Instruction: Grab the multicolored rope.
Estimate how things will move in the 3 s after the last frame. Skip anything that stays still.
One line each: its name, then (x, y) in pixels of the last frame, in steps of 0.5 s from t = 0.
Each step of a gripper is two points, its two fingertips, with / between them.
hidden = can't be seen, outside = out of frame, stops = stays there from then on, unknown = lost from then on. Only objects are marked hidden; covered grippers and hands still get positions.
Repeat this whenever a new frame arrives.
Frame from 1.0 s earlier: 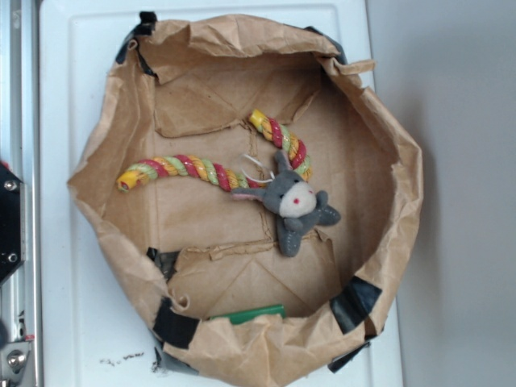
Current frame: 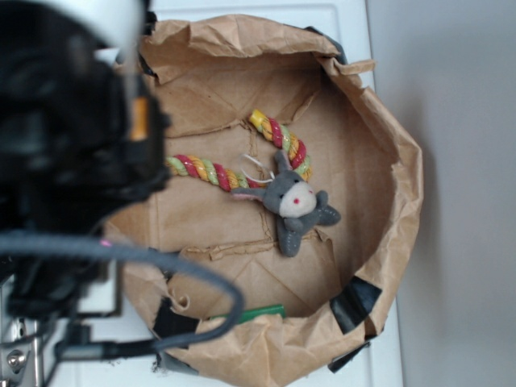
robot's right gripper: (114, 167)/(105, 298) (143, 163)/(131, 289) (186, 157)/(183, 253) (230, 157)/(232, 235) (193, 165)/(190, 234) (194, 165)/(195, 215) (197, 180)/(198, 212)

